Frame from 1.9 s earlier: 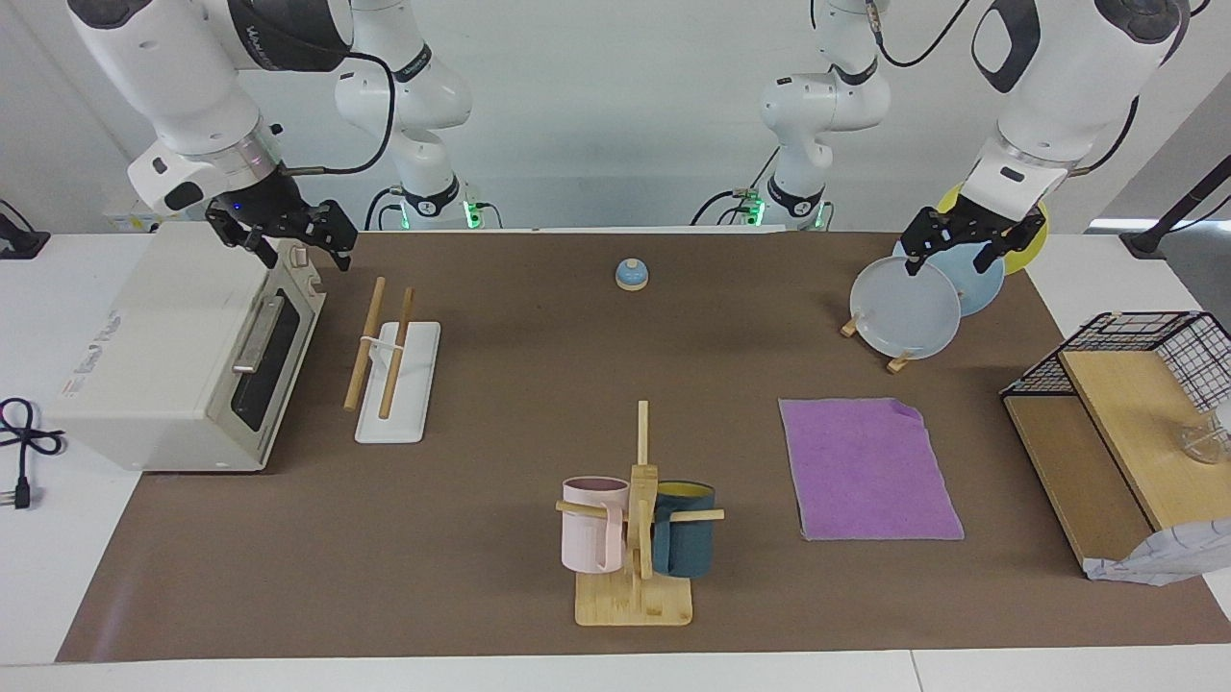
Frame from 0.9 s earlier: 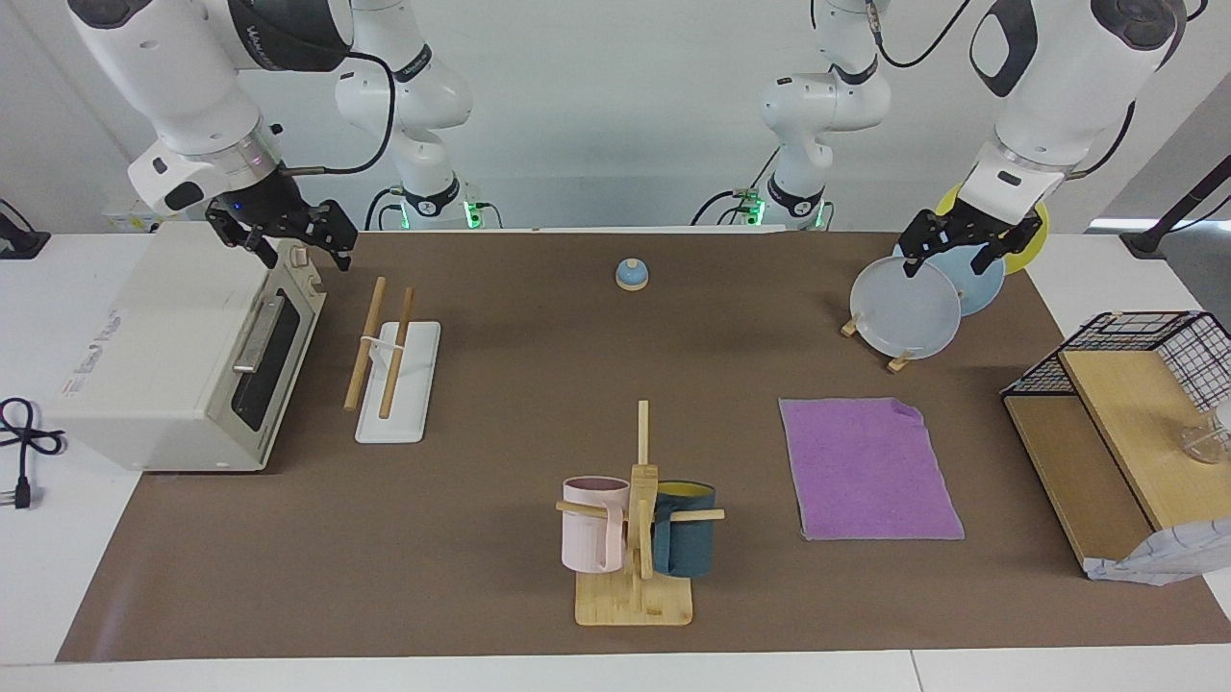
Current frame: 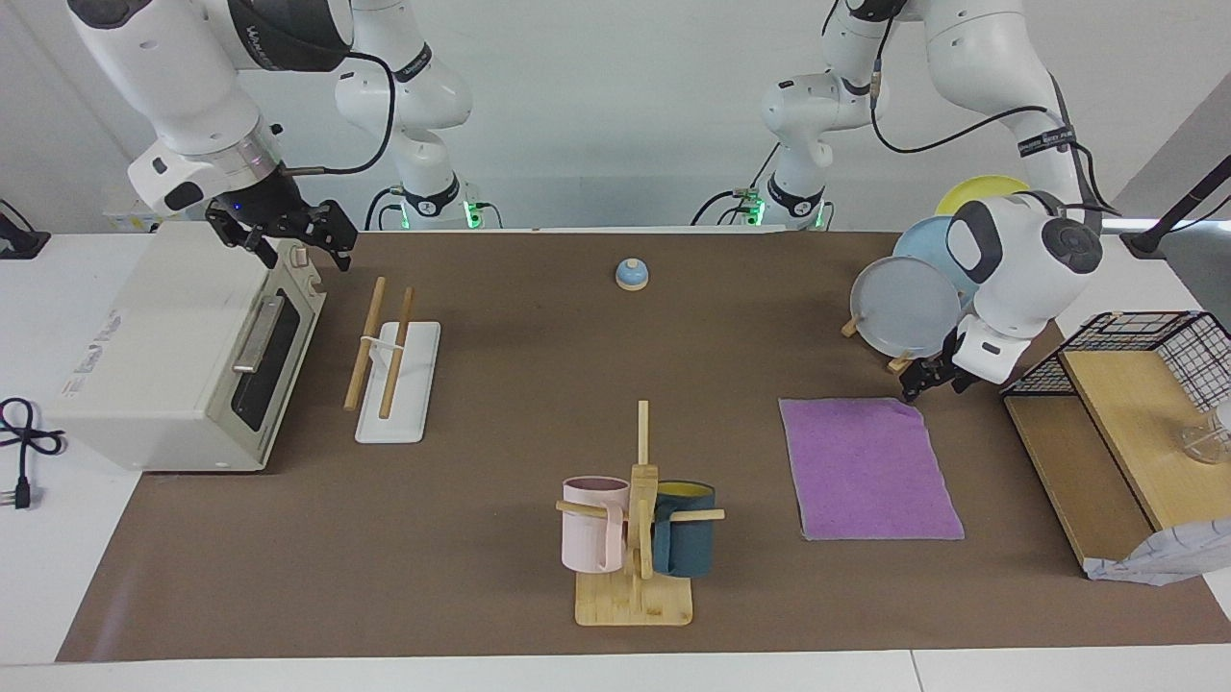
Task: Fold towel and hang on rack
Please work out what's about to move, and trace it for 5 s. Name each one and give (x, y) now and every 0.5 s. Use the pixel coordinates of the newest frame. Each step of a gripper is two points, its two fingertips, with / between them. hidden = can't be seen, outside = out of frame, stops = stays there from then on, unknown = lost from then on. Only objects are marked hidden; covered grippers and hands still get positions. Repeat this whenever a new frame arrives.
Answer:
purple and grey towel: (869, 469) (869, 469) (869, 469) (869, 469) (869, 469) (859, 465) (836, 460) (813, 454) (802, 452) stops
robot's left gripper: (910, 399)/(955, 390) (906, 417)/(938, 405) (902, 416)/(924, 406) (906, 411)/(913, 408) (909, 409)/(910, 409) (894, 394)/(895, 394) (761, 384)/(761, 384) (755, 403)/(756, 404) (745, 397)/(778, 403) (751, 390)/(800, 392) (761, 397)/(800, 390)
robot's right gripper: (275, 262)/(343, 265) (275, 262)/(343, 265) (275, 262)/(343, 265) (275, 262)/(343, 265) (275, 262)/(343, 265) (275, 262)/(343, 265) (275, 262)/(343, 265) (275, 262)/(343, 265) (275, 262)/(343, 265) (304, 264)/(373, 262) (356, 295)/(421, 288)

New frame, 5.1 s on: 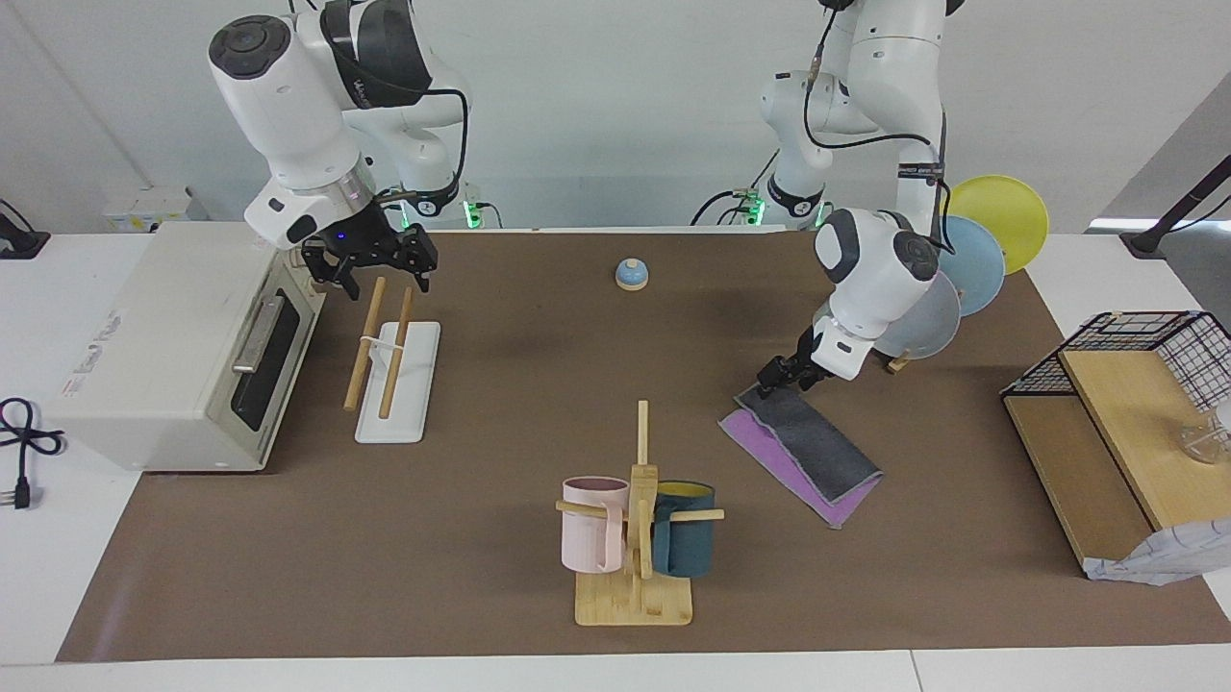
purple and grey towel: (802, 452) (802, 452) (802, 452) (800, 448) (794, 432) (755, 379) (701, 339) (663, 333) stops
robot's left gripper: (763, 397)/(801, 389) (770, 404)/(800, 395) (777, 403)/(786, 400) (780, 401)/(782, 401) (773, 387)/(774, 387) (760, 359)/(761, 358) (704, 314)/(704, 313) (667, 306)/(666, 305) (660, 307)/(660, 305) stops
robot's right gripper: (359, 294)/(423, 287) (363, 291)/(427, 283) (362, 287)/(425, 284) (395, 279)/(452, 281) (442, 269)/(483, 281) (494, 275)/(520, 294) (595, 299)/(608, 324) (610, 301)/(618, 332) (616, 296)/(625, 327) (630, 293)/(640, 319) (631, 305)/(632, 306)

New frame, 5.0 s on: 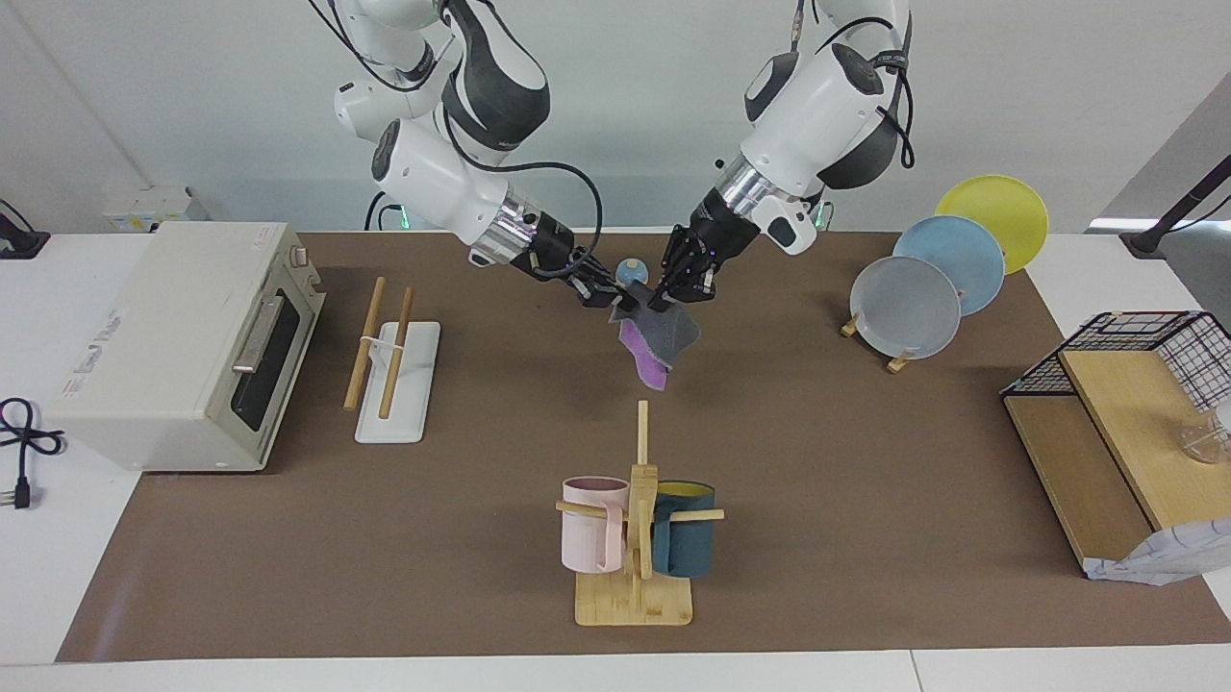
purple and grey towel: (656, 334) (631, 337) (577, 353) (455, 356) (394, 357) stops
robot's left gripper: (655, 308)/(655, 306) (651, 307)/(650, 303) (684, 334)/(681, 296) (824, 359)/(840, 331) (889, 333)/(940, 322) (917, 284)/(979, 279) stops
robot's right gripper: (631, 305)/(632, 306) (612, 305)/(612, 305) (583, 305)/(583, 306) (431, 325)/(432, 325) (315, 324)/(316, 324) (293, 316)/(294, 316) (277, 313)/(313, 313) (268, 309)/(336, 305) (287, 288)/(356, 285) (286, 280)/(356, 277) (281, 279)/(352, 277)

